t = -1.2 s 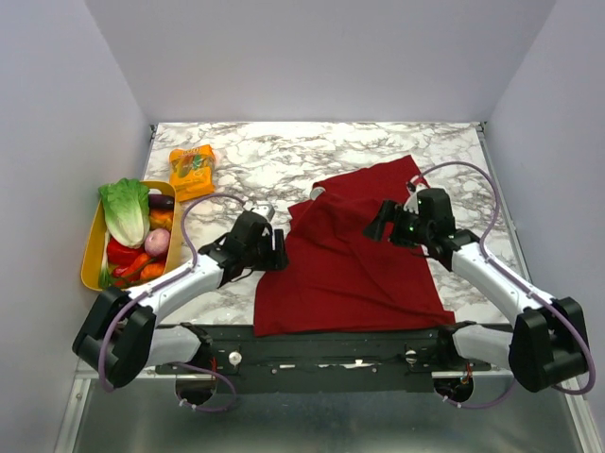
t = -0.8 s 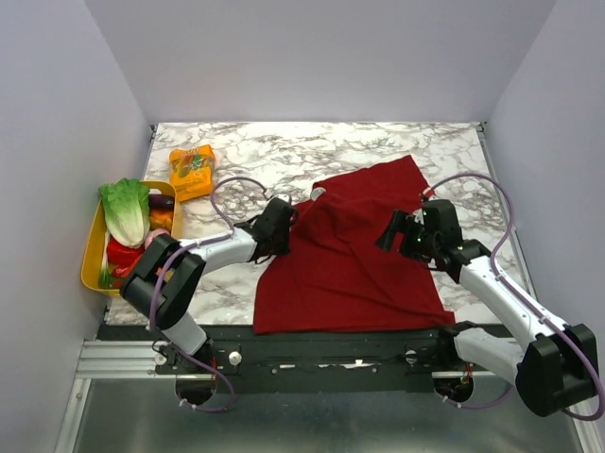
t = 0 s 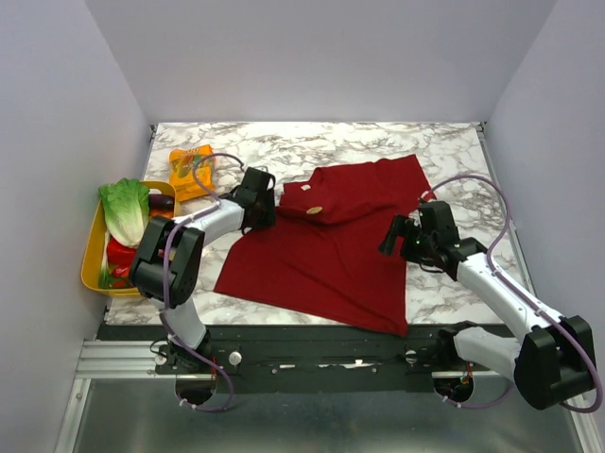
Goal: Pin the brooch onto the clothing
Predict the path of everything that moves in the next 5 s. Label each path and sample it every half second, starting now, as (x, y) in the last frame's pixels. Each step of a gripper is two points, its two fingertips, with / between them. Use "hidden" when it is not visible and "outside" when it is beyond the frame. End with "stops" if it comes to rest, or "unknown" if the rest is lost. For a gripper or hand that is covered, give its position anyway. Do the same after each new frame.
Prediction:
red T-shirt: (336, 242) (336, 242) (336, 242) (335, 241) (334, 238) (334, 234) (331, 227) (314, 203) (316, 231) (324, 177) (318, 145)
round gold brooch: (315, 210) (315, 237) (315, 237) (315, 237) (315, 237) (315, 237) (315, 237) hidden hidden hidden hidden
robot's left gripper: (257, 222)/(271, 221) (226, 243)/(248, 238) (210, 266)/(234, 264) (211, 270)/(234, 268) (215, 273)/(237, 270) (237, 274)/(240, 273) (254, 247)/(254, 247) (241, 146)/(241, 146) (241, 105)/(241, 105) (248, 70)/(248, 70) (207, 17)/(207, 17)
robot's right gripper: (382, 248)/(409, 255) (371, 286)/(400, 289) (380, 312)/(411, 311) (393, 332)/(393, 332) (387, 298)/(387, 298) (396, 274)/(396, 274) (390, 246)/(390, 246) (410, 186)/(410, 186) (466, 144)/(466, 144) (413, 75)/(413, 75) (427, 6)/(427, 6)

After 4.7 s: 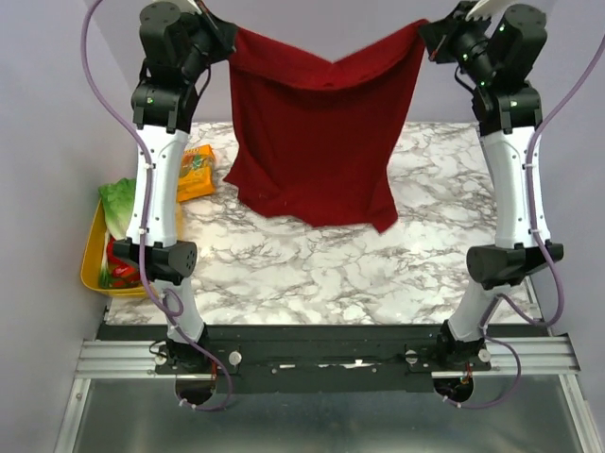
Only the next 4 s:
red T-shirt: (320, 130) (316, 159) (315, 188) (319, 204) (321, 210) (321, 216) stops
round gold brooch: hidden hidden (285, 157) (288, 170) (288, 175) stops
robot's left gripper: (230, 24)/(230, 24) (215, 60)/(215, 60) (249, 243)/(249, 243) (247, 257)/(247, 257) (246, 264)/(246, 264) (231, 274)/(255, 261) (231, 243)/(257, 232) (225, 233)/(252, 223) (203, 189)/(233, 183)
robot's right gripper: (419, 26)/(419, 26) (416, 56)/(416, 56) (398, 236)/(398, 236) (402, 267)/(402, 267) (409, 277)/(409, 277) (396, 274)/(421, 284) (396, 257)/(421, 264) (395, 248)/(420, 253) (413, 205)/(442, 203)

